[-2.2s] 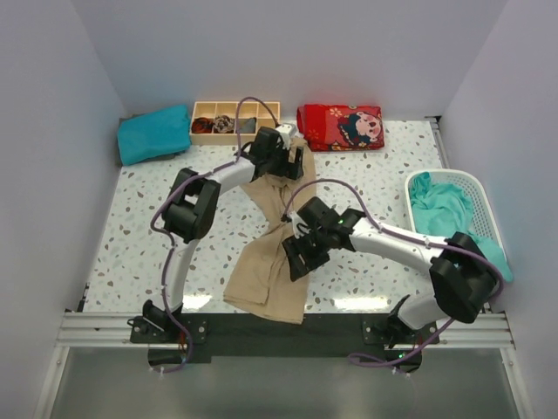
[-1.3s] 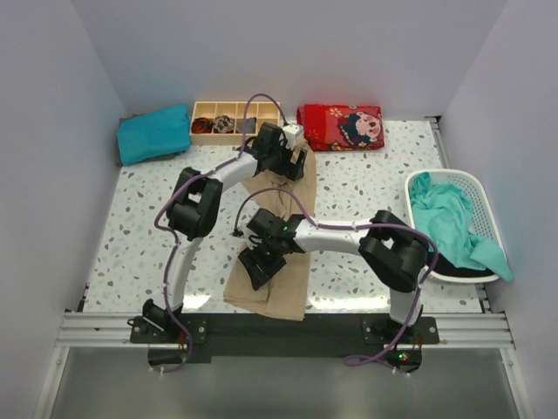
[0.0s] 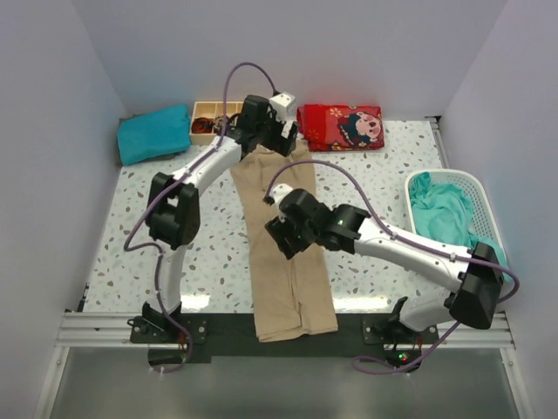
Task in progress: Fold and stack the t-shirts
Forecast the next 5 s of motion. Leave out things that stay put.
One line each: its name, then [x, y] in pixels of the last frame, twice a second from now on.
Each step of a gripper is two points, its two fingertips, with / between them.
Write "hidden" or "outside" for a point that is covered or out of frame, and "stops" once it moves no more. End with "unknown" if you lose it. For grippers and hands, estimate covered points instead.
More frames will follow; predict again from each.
robot's left gripper: [272, 134]/[294, 147] [266, 173]/[289, 181] [258, 177]/[282, 183] [252, 177]/[277, 183] [219, 170]/[247, 170] [237, 178]/[262, 178] [249, 167]/[272, 166] [259, 165]/[262, 164] [261, 161]/[261, 161] [247, 169]/[247, 169] [234, 185]/[258, 182]
robot's right gripper: [281, 247]/[296, 233] [303, 225]/[320, 217] [303, 250]/[319, 244] [304, 232]/[324, 225] [289, 165]/[307, 162] [282, 173]/[299, 170] [297, 194]/[314, 190] [297, 220]/[313, 216] [297, 235]/[313, 231] [300, 231]/[316, 228] [303, 228]/[320, 224]

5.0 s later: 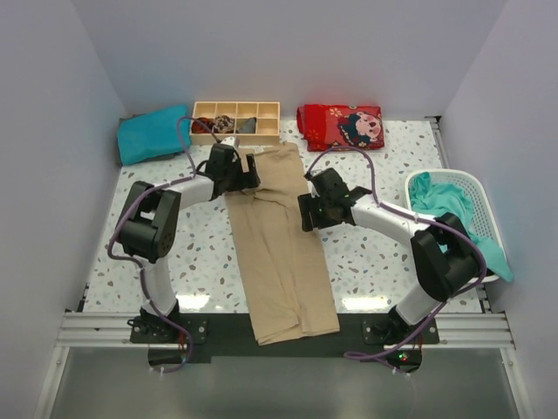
robot's left gripper: [234, 185]/[259, 181] [245, 191]/[270, 190] [261, 204]/[280, 203] [259, 201]/[273, 200] [259, 196]/[266, 195] [261, 195]/[262, 195] [255, 205]/[255, 205] [236, 226]/[262, 223] [245, 265]/[270, 269] [253, 291]/[276, 298] [233, 300]/[261, 306]
robot's right gripper: [303, 228]/[320, 224] [303, 227]/[321, 223] [303, 228]/[321, 224] [304, 229]/[321, 225] [304, 231]/[321, 227] [304, 231]/[321, 227] [304, 231]/[321, 227] [307, 233]/[324, 229] [315, 260]/[333, 256] [323, 283]/[341, 281] [325, 288]/[344, 287]

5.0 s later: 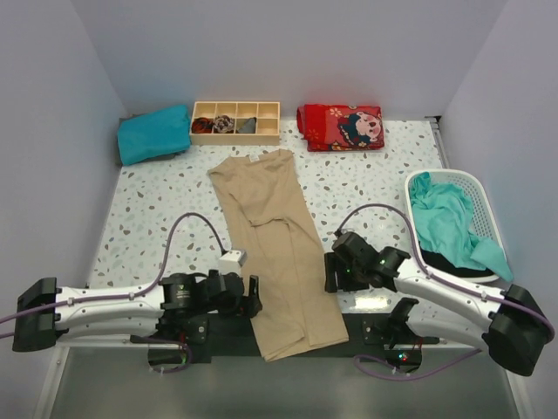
robot's left gripper: [233, 300]/[261, 306] [220, 232]/[253, 228] [212, 223]/[244, 218] [216, 223]/[249, 219] [224, 221]/[256, 221] [244, 242]/[272, 247] [237, 297]/[264, 305] [246, 311]/[271, 320] [256, 313]/[266, 316] [256, 327]/[273, 333] [256, 335]/[260, 336]
robot's right gripper: [325, 288]/[344, 287] [280, 224]/[299, 218] [244, 177]/[260, 172] [265, 166]/[282, 164] [270, 167]/[287, 164] [313, 186]/[334, 183] [325, 294]/[346, 290] [326, 318]/[348, 315] [327, 321]/[342, 320] [319, 322]/[335, 320] [327, 328]/[331, 328]

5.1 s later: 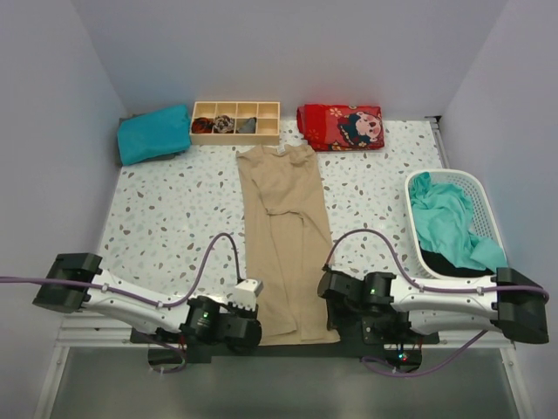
tan t-shirt: [289, 245] [286, 237] [284, 215] [285, 210] stops
robot's left gripper: [257, 334]/[257, 334] [255, 318]/[256, 318] [251, 266]/[252, 266] [247, 231]/[249, 231] [243, 219]/[253, 219] [235, 208]/[264, 210] [234, 224]/[262, 227] [233, 225]/[261, 228] [233, 222]/[261, 226] [247, 222]/[273, 230] [245, 222]/[271, 228]
robot's right gripper: [328, 328]/[330, 328] [318, 305]/[320, 304] [318, 256]/[321, 255] [312, 220]/[315, 219] [314, 202]/[317, 202] [315, 225]/[321, 223] [312, 247]/[320, 246] [302, 231]/[309, 229] [305, 205]/[312, 203] [305, 181]/[314, 180] [318, 208]/[328, 207]

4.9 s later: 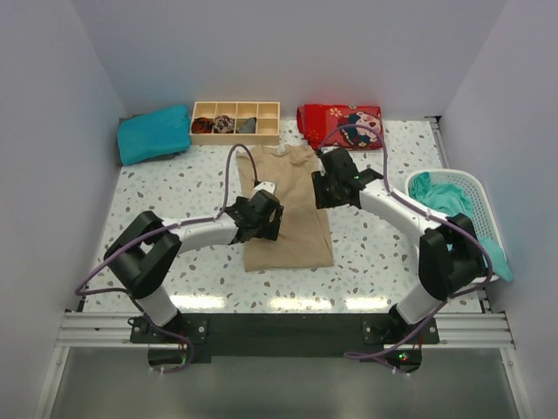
tan t-shirt: [285, 209] [285, 209] [285, 209] [285, 209] [285, 209] [285, 209] [284, 209] [285, 216] [290, 232] [292, 218] [293, 207]
robot's left gripper: [246, 224]/[272, 230] [231, 219]/[261, 222] [225, 244]/[254, 245] [226, 249]/[254, 248] [229, 255]/[257, 253] [249, 266]/[272, 266] [260, 267]/[261, 267] [253, 274]/[253, 274] [253, 296]/[253, 296] [257, 238]/[257, 238] [255, 200]/[255, 200]
robot's right gripper: [317, 204]/[327, 202] [322, 231]/[342, 228] [325, 241]/[346, 239] [326, 245]/[346, 245] [320, 252]/[340, 252] [318, 255]/[336, 256] [319, 257]/[320, 257] [322, 263]/[323, 263] [329, 285]/[330, 285] [327, 231]/[329, 231] [321, 192]/[323, 192]

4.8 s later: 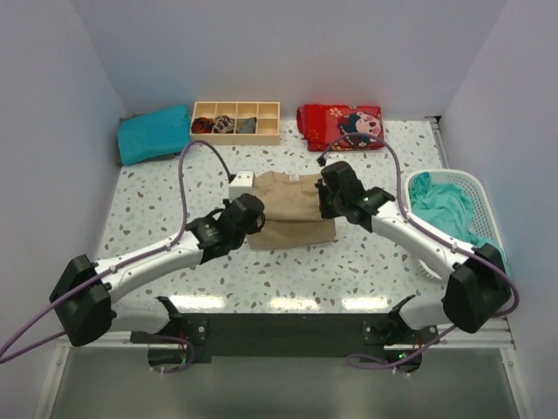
tan t-shirt: [292, 211] [294, 203] [291, 185] [291, 182] stops
robot's left gripper: [250, 214]/[250, 214] [257, 189]/[257, 189] [258, 166]/[258, 166] [235, 155]/[258, 155] [259, 160]/[280, 163] [267, 160]/[287, 163] [263, 155]/[282, 159] [249, 129]/[271, 136] [255, 144]/[275, 150] [261, 160]/[279, 164] [260, 153]/[277, 158]
robot's right gripper: [322, 207]/[324, 207] [320, 183]/[321, 183] [316, 167]/[318, 167] [314, 138]/[332, 137] [295, 163]/[312, 161] [292, 164]/[308, 163] [296, 158]/[313, 157] [304, 156]/[320, 155] [303, 154]/[320, 152] [302, 163]/[318, 162] [303, 174]/[319, 173]

